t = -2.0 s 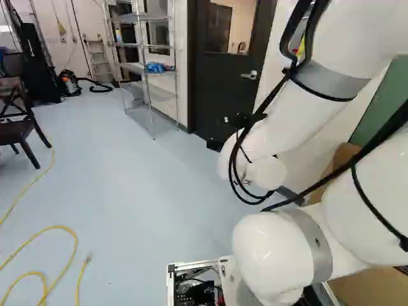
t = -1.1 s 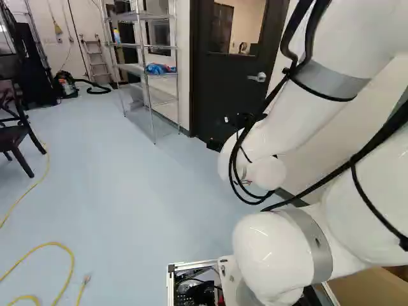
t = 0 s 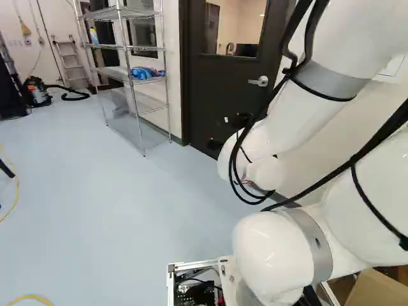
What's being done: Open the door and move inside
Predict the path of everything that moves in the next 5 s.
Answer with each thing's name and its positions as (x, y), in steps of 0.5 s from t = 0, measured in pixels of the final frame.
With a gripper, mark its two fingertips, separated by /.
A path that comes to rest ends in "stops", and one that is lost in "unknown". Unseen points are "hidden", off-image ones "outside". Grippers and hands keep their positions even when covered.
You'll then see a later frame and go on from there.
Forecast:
dark door with window: (230, 82) (216, 85) (205, 87) (195, 88) (186, 90) (178, 92) (172, 95) (169, 99) (172, 102) stops

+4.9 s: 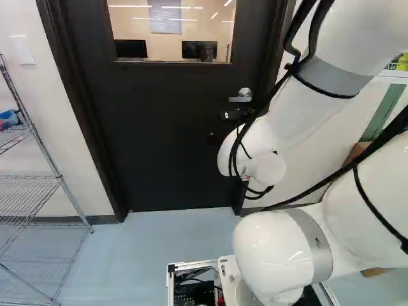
robot's right gripper: (211, 134)/(239, 133) (212, 124)/(240, 124) (214, 115)/(241, 114) (214, 106)/(242, 106) (215, 98)/(243, 98) (215, 88)/(243, 89) (214, 84)/(242, 84) (214, 84)/(240, 85) (213, 90)/(240, 90) (212, 97)/(238, 97) (212, 104)/(237, 104)

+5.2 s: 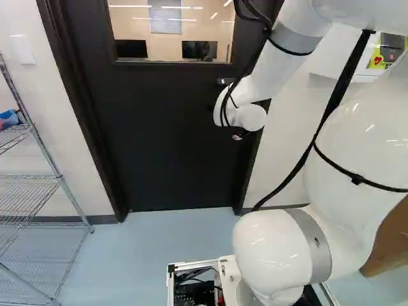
dark door with window: (173, 102) (172, 101) (171, 100) (170, 100) (167, 99) (164, 98) (163, 98) (161, 97) (159, 97) stops
robot's right gripper: (212, 106)/(236, 106) (211, 112)/(236, 112) (215, 110)/(238, 112) (218, 109)/(240, 115) (215, 107)/(236, 112) (212, 104)/(232, 109) (209, 101)/(229, 107) (207, 100)/(226, 105) (201, 101)/(221, 105) (187, 104)/(206, 103) (179, 103)/(198, 101)

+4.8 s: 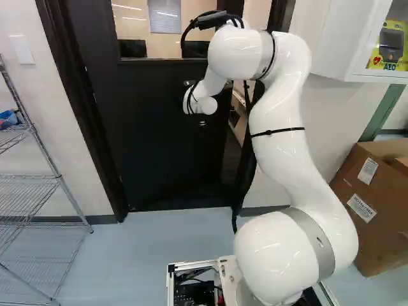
dark door with window: (159, 97) (154, 95) (150, 95) stops
robot's right gripper: (182, 103)/(201, 102) (176, 102)/(194, 100) (174, 102)/(193, 100) (175, 104)/(195, 103) (177, 107)/(197, 105) (178, 110)/(199, 107) (181, 111)/(203, 108) (185, 109)/(208, 107) (191, 112)/(215, 110) (199, 115)/(224, 113) (207, 117)/(233, 116)

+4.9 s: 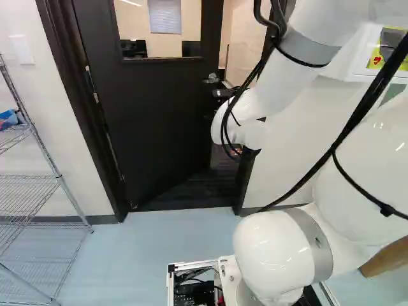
dark door with window: (149, 94) (149, 94) (150, 94) (156, 95) (177, 95) (183, 98) (189, 101) (194, 104) (197, 106) (200, 107) (201, 108)

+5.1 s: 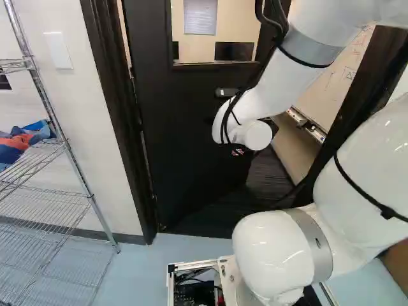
dark door with window: (201, 108) (201, 108) (201, 108) (198, 107) (195, 106) (191, 105) (184, 104) (179, 103) (173, 102) (167, 101) (161, 100)
robot's right gripper: (209, 116)/(235, 117) (213, 113)/(239, 117) (212, 111)/(237, 116) (207, 108)/(231, 113) (203, 106)/(225, 110) (198, 104)/(220, 108) (193, 102)/(214, 106) (186, 101)/(208, 104) (180, 100)/(201, 102) (174, 100)/(195, 101) (167, 100)/(188, 99)

